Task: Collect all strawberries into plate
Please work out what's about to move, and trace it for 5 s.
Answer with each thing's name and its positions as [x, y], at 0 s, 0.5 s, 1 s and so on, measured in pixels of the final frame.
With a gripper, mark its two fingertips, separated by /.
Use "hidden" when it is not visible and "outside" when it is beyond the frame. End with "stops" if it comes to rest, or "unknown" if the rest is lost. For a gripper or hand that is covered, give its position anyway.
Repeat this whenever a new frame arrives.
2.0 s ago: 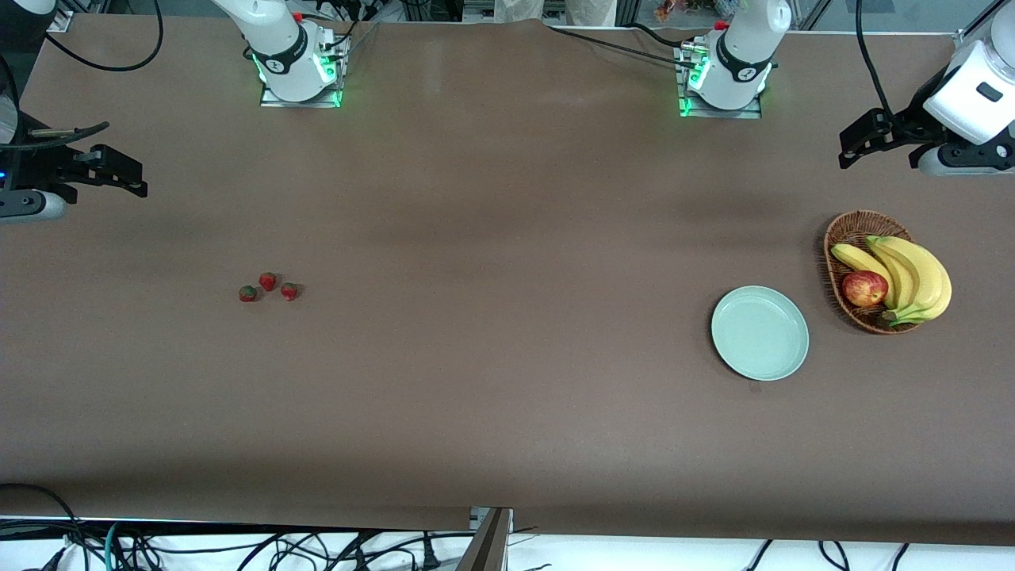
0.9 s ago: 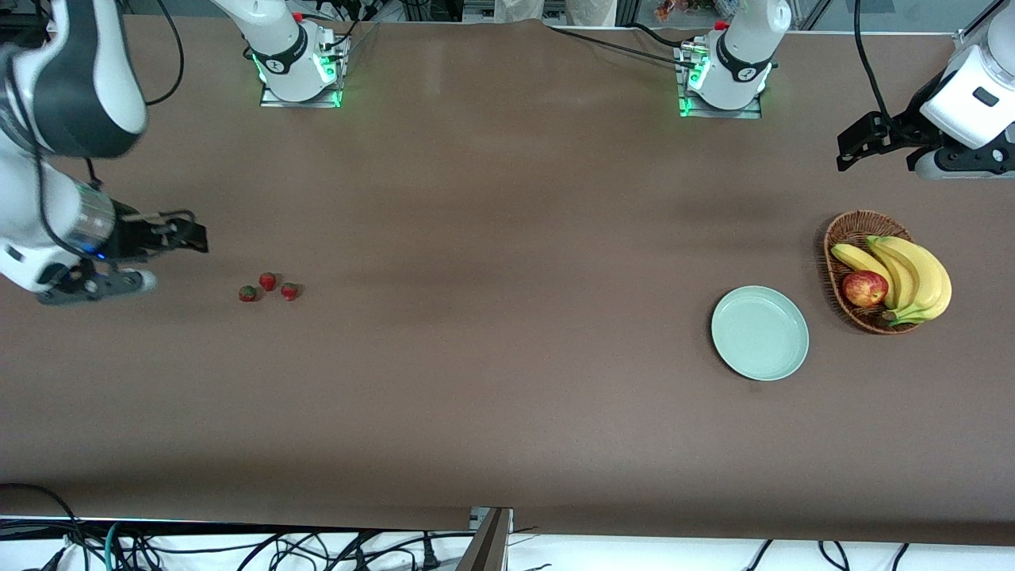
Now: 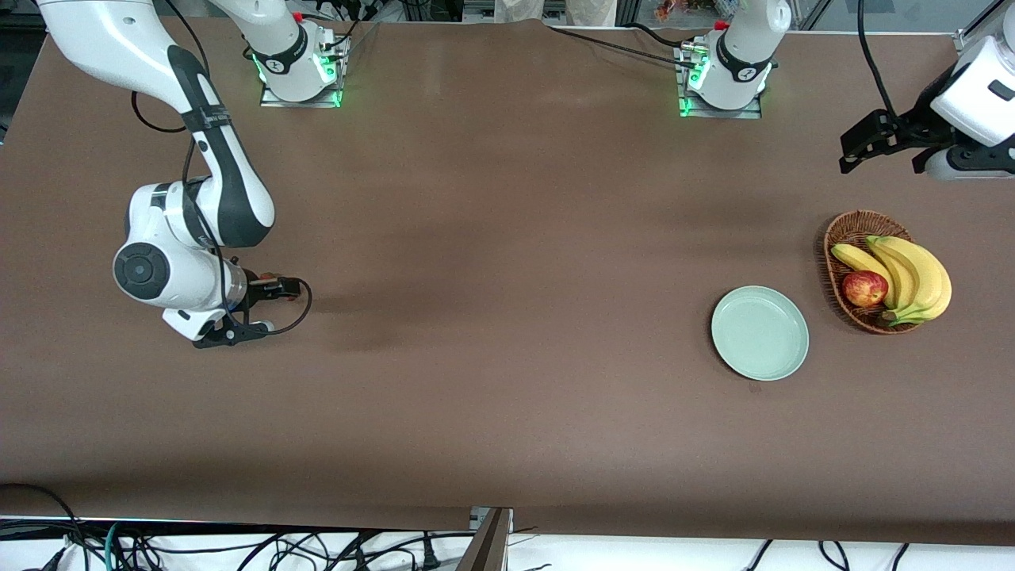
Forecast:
red strawberry: [290, 292] [290, 292] [290, 292] [290, 292] [290, 292] [321, 307] [443, 292] [519, 279] hidden hidden hidden
robot's left gripper: [844, 166]/[911, 166] [820, 152]/[887, 153] [835, 154]/[903, 153] [827, 169]/[893, 168] [798, 168]/[864, 172] [805, 149]/[871, 153] [825, 155]/[889, 157] [824, 157]/[887, 160] [822, 157]/[885, 160] [802, 158]/[864, 164] [729, 173]/[784, 187]
robot's right gripper: [248, 301]/[292, 293] [261, 298]/[303, 291] [269, 295]/[309, 288] [276, 295]/[310, 289] [288, 293]/[302, 290] [320, 307]/[334, 305] [446, 288]/[461, 288] [516, 279]/[530, 280] [502, 288]/[537, 289] [348, 323]/[396, 317] [260, 321]/[304, 318]

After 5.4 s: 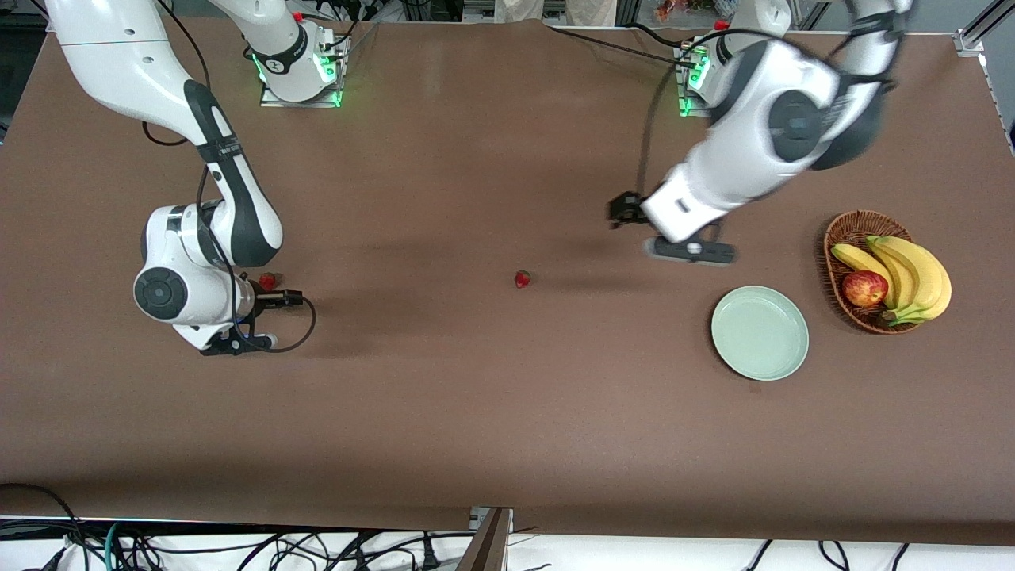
red strawberry: [522, 279] hidden hidden hidden hidden hidden hidden hidden [755, 306] [764, 310] [776, 316]
red strawberry: [268, 281] [268, 281] [268, 281] [268, 281] [268, 281] [270, 282] [278, 289] [289, 303] hidden hidden [525, 281]
robot's left gripper: [616, 223]/[665, 229] [516, 244]/[559, 244] [514, 271]/[551, 271] [503, 280]/[534, 281] [509, 281]/[529, 282] [513, 276]/[526, 277] [595, 271]/[609, 273] [717, 294]/[730, 297] [752, 302]/[764, 307] [732, 296]/[771, 314] [640, 283]/[682, 294]
robot's right gripper: [252, 305]/[294, 301] [250, 290]/[291, 285] [245, 285]/[287, 280] [251, 276]/[291, 272] [254, 278]/[294, 274] [264, 281]/[290, 278] [270, 282]/[284, 280] [308, 304]/[323, 302] [437, 292]/[451, 294] [519, 280]/[533, 281] [489, 296]/[529, 298]

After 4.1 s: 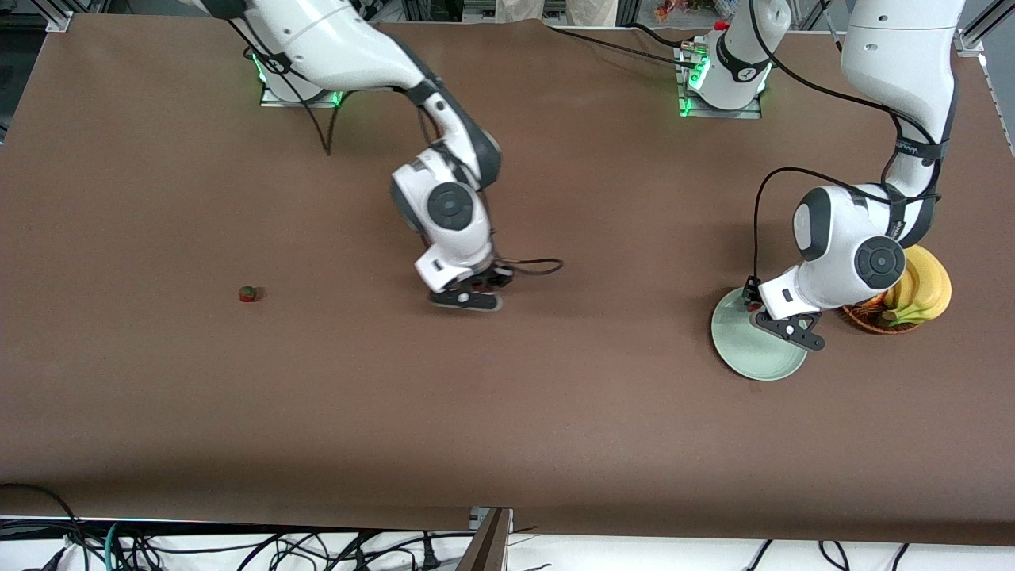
red strawberry: [755, 306] [767, 312] [780, 318] [782, 319] [782, 319] [782, 319] [782, 319] [782, 319] [782, 319] hidden hidden
red strawberry: hidden hidden [525, 281] hidden hidden hidden hidden hidden hidden [760, 320] [768, 349]
robot's left gripper: [749, 302]/[767, 310] [716, 291]/[756, 310] [614, 282]/[656, 289] [517, 271]/[557, 265] [500, 282]/[538, 275] [515, 285]/[538, 282] [520, 288]/[534, 286] [582, 305]/[598, 305] [702, 311]/[718, 315] [756, 314]/[777, 320] [732, 308]/[776, 322]
robot's right gripper: [472, 286]/[486, 287] [521, 279]/[537, 281] [451, 310]/[495, 310] [297, 342]/[343, 339] [216, 335]/[260, 331] [233, 320]/[273, 316] [227, 300]/[267, 296] [231, 291]/[263, 288] [236, 293]/[259, 291] [240, 301]/[255, 300] [368, 311]/[384, 313]

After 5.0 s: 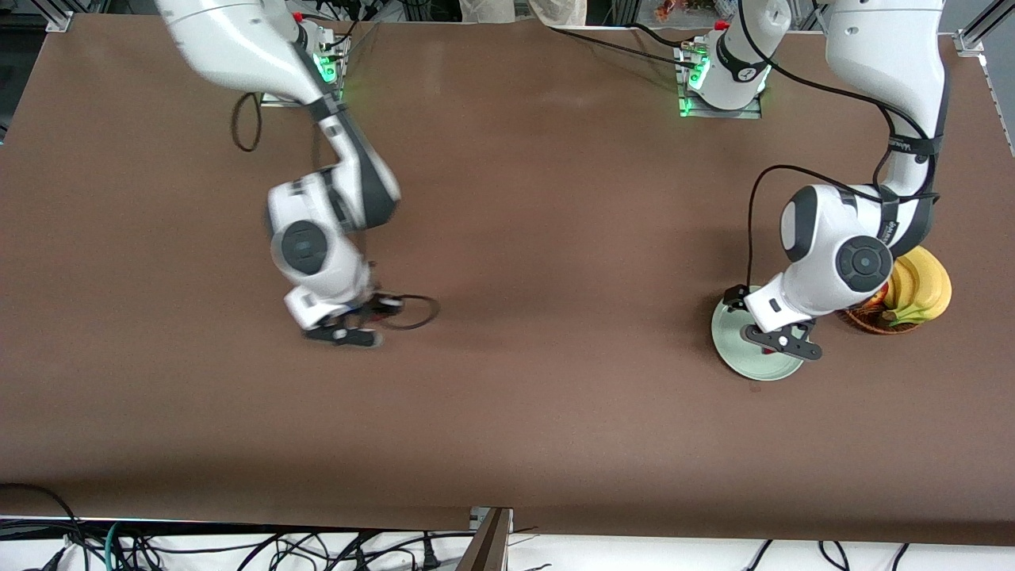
robot's left gripper: [733, 308]/[777, 322] [693, 297]/[738, 309] [638, 291]/[681, 298] [576, 292]/[618, 292] [513, 295]/[554, 291] [502, 293]/[534, 289] [512, 293]/[524, 292] [587, 298]/[600, 298] [715, 306]/[728, 309] [762, 309]/[777, 313] [772, 288]/[819, 301]
robot's right gripper: [364, 312]/[380, 314] [497, 292]/[512, 297] [514, 287]/[542, 295] [418, 324]/[465, 327] [275, 311]/[328, 303] [145, 232]/[205, 228] [89, 194]/[153, 196] [82, 184]/[147, 186] [86, 188]/[151, 189] stops

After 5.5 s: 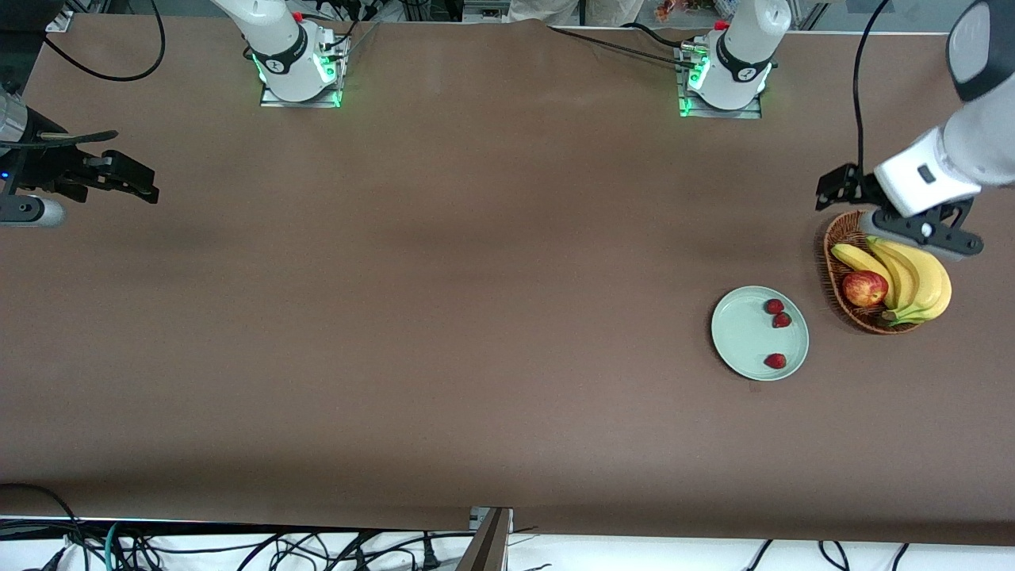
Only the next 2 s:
robot's left gripper: [821, 203]/[879, 221] [859, 136]/[929, 146] [868, 169]/[933, 174] [862, 164]/[927, 167] [861, 164]/[927, 166]

